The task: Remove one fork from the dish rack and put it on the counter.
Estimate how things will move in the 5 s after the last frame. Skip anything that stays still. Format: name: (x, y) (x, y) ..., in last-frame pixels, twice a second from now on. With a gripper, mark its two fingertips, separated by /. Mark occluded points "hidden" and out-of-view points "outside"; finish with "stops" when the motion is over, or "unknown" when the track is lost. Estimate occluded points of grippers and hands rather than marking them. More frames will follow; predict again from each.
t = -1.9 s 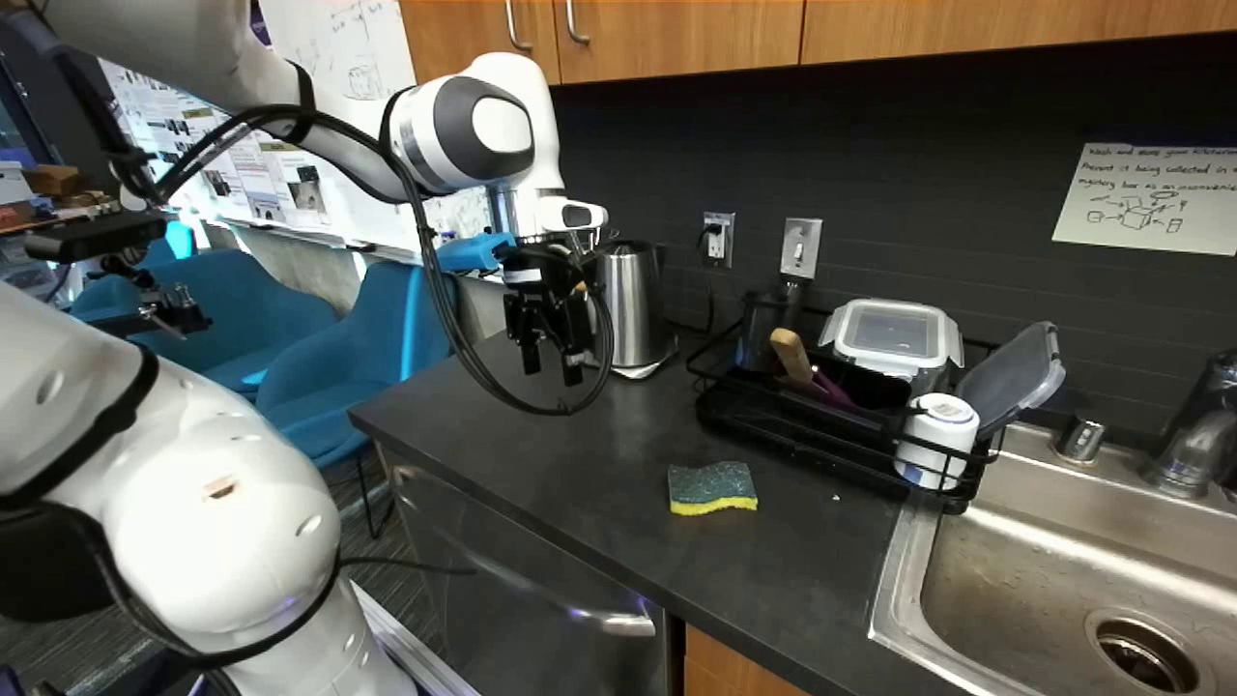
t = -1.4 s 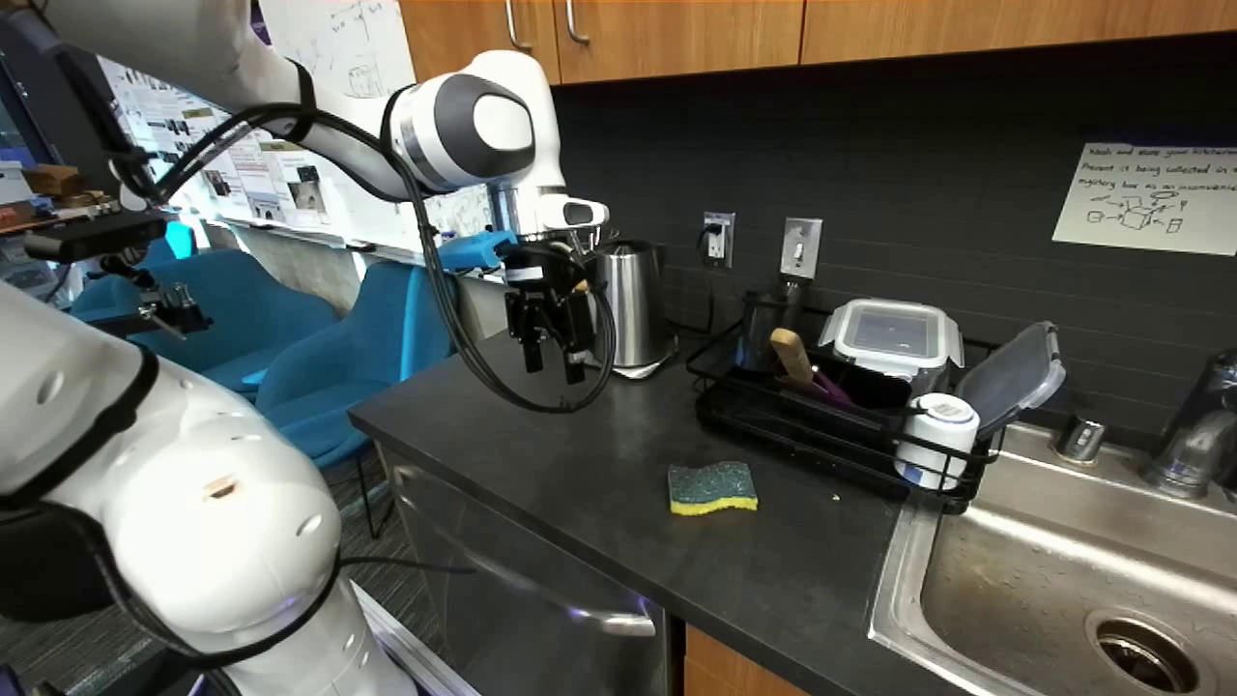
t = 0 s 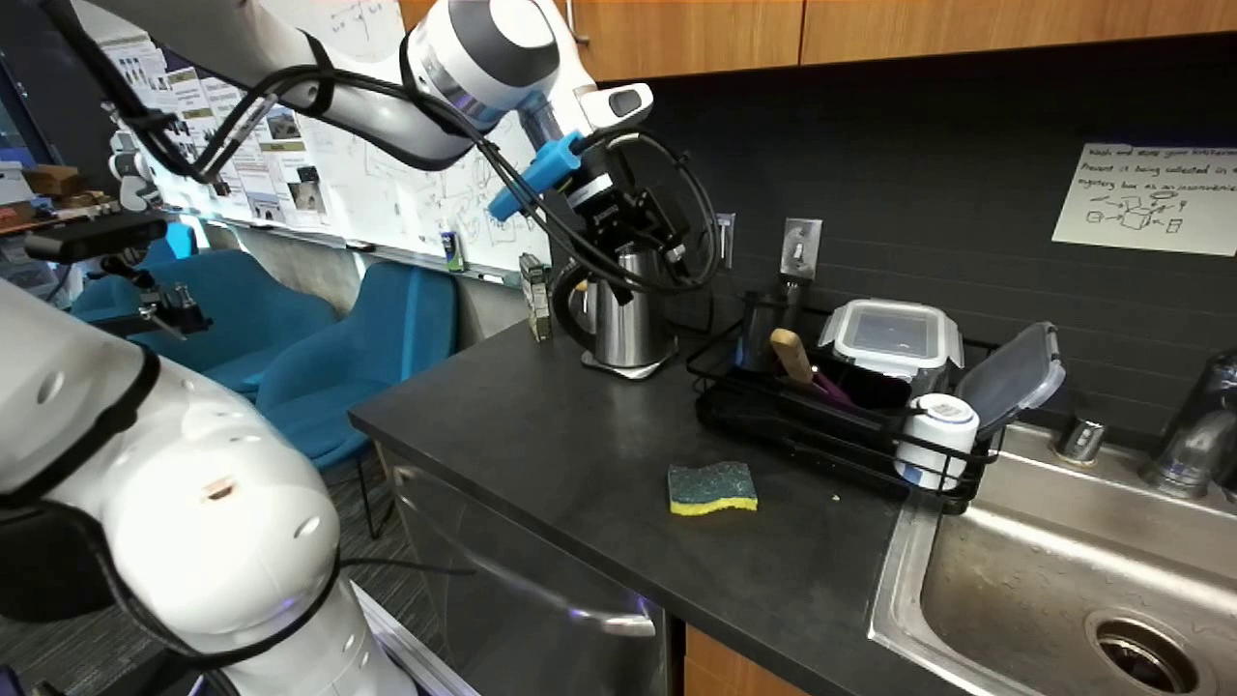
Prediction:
gripper: (684, 282)/(631, 301) (728, 266)/(668, 288) (756, 293)/(692, 316) (767, 325)/(701, 346) (778, 339)/(714, 361) (787, 334)/(726, 359) (788, 335)/(729, 360) (796, 332)/(739, 360) (799, 333)/(744, 360) (800, 337)/(750, 362) (799, 346)/(755, 366)

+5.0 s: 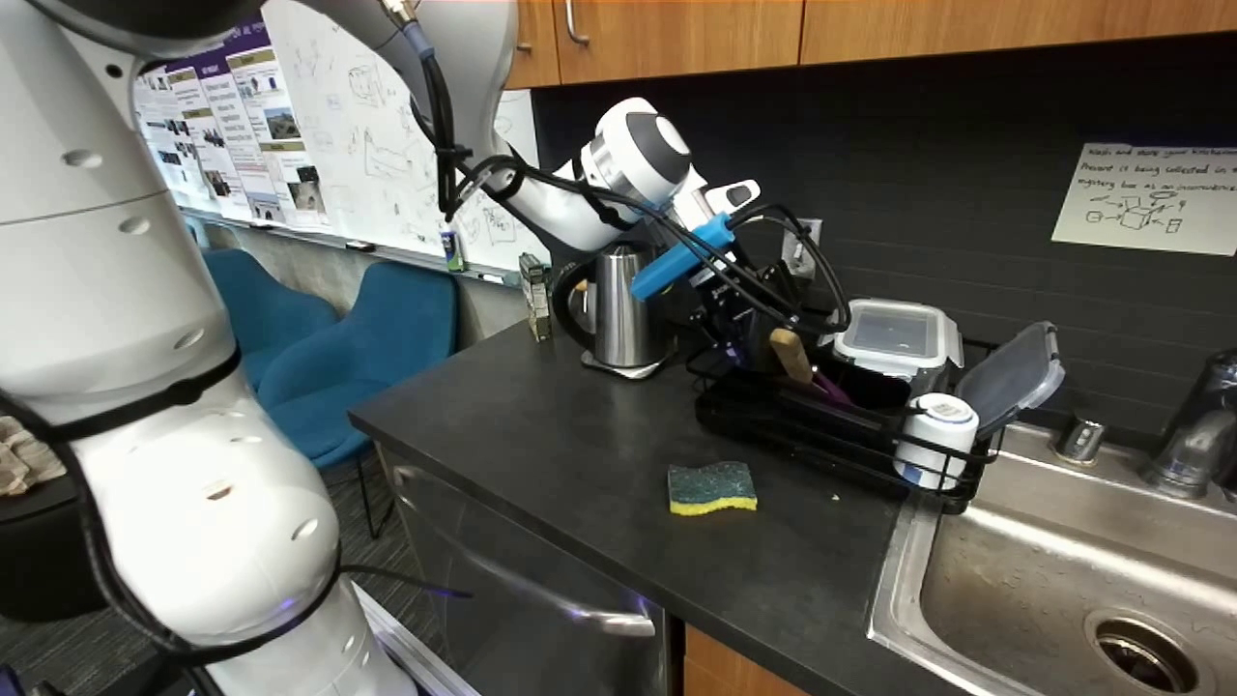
black plastic fork: (794, 381) (794, 381) (794, 381) (794, 381) (794, 381) (794, 381) (796, 381) (795, 376) (783, 362) (766, 347) (746, 331)
gripper: (799, 346)/(755, 366) (796, 349)/(758, 366) (792, 349)/(761, 364) (782, 354)/(769, 361) (790, 347)/(755, 364) (790, 350)/(748, 370) (775, 364)/(766, 368) (771, 362)/(768, 364) (764, 343)/(762, 344) (750, 328)/(748, 330) (730, 312)/(728, 314)

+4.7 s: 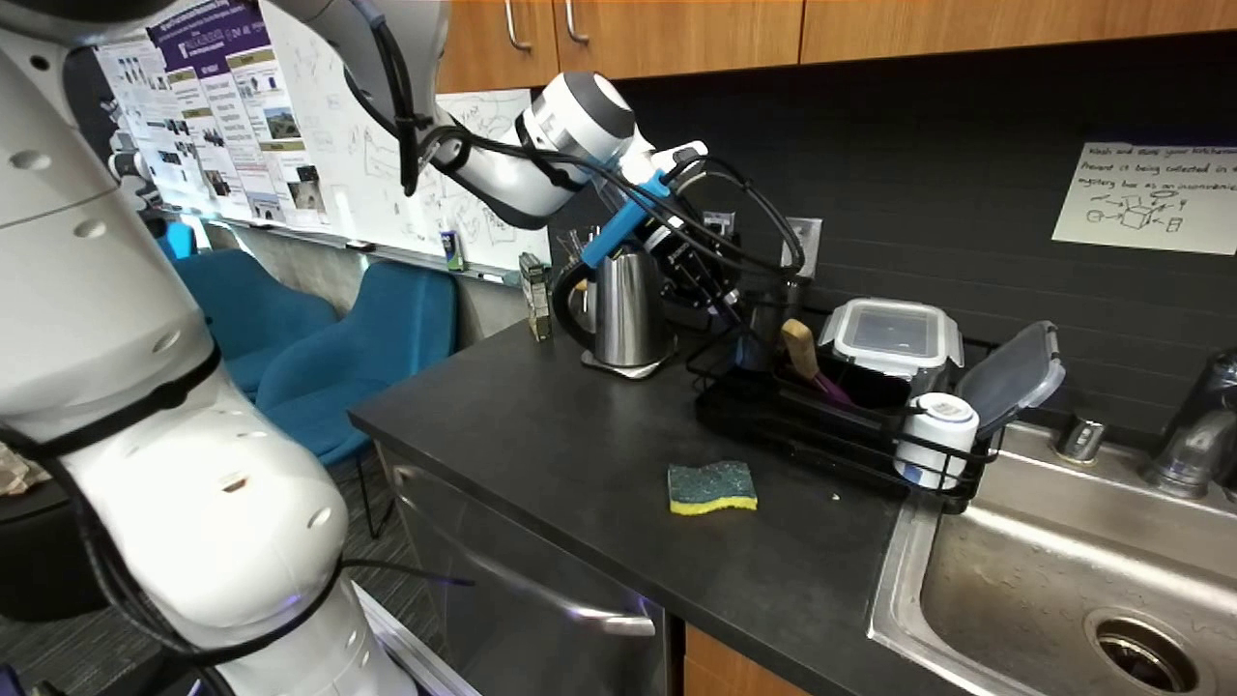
black plastic fork: (758, 340) (736, 322) (712, 307) (680, 318) (645, 339) (631, 364) (628, 387) (619, 394) (630, 418) (640, 433) (640, 433)
gripper: (741, 322)/(738, 324) (718, 302)/(715, 304) (694, 285)/(691, 288) (663, 296)/(660, 298) (621, 320)/(619, 322) (612, 345)/(610, 346) (609, 370)/(607, 372) (597, 374)/(595, 376) (596, 378)/(590, 384) (598, 368)/(574, 393) (584, 360)/(549, 391)

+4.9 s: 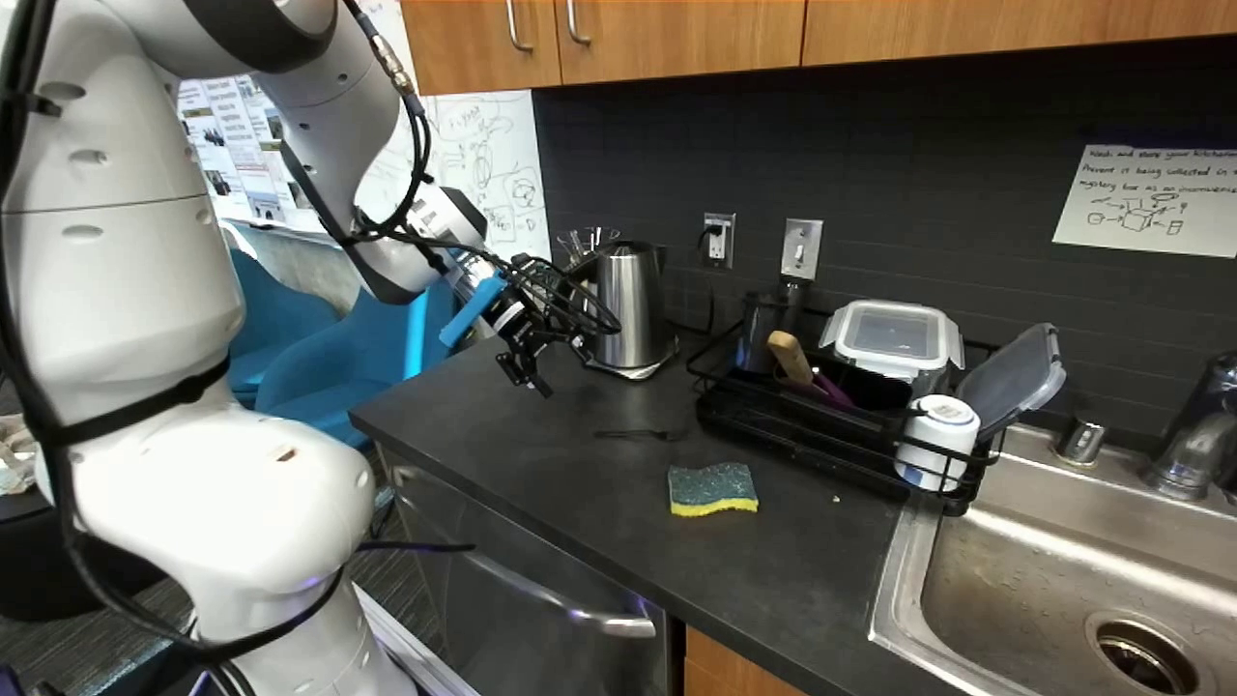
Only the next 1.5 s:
gripper: (587, 361)/(552, 393) (578, 339)/(541, 364) (589, 323)/(550, 342) (602, 320)/(563, 333)

